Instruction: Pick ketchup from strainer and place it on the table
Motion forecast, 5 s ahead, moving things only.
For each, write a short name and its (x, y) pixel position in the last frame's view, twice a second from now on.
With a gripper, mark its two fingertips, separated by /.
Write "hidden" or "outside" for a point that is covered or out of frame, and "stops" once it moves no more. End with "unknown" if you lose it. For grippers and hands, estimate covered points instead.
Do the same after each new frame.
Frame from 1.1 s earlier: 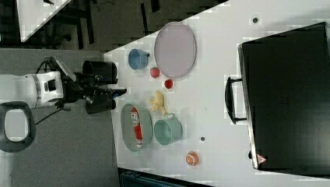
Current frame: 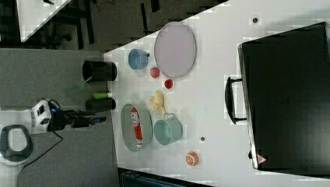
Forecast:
red ketchup bottle: (137, 126) (137, 126) (137, 126) (137, 126) (136, 125) (134, 124) (115, 122) (119, 117) (153, 110) (185, 102) (194, 106)
robot gripper: (106, 119)/(97, 114) (117, 122)/(109, 118) (129, 125)/(121, 122) (140, 128)/(133, 126) (140, 126)/(132, 124) (140, 123)/(131, 122) (122, 122)/(112, 120) (126, 119)/(116, 115) (158, 113)/(148, 108) (190, 109)/(179, 101) (198, 113)/(188, 107)

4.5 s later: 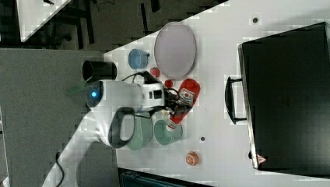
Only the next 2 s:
red ketchup bottle: (185, 102) (193, 106) (199, 108) (196, 107) (192, 105)
robot gripper: (189, 108)/(178, 101) (198, 112)/(187, 107) (198, 113)/(186, 105) (171, 109)/(157, 97) (129, 109)/(114, 92)

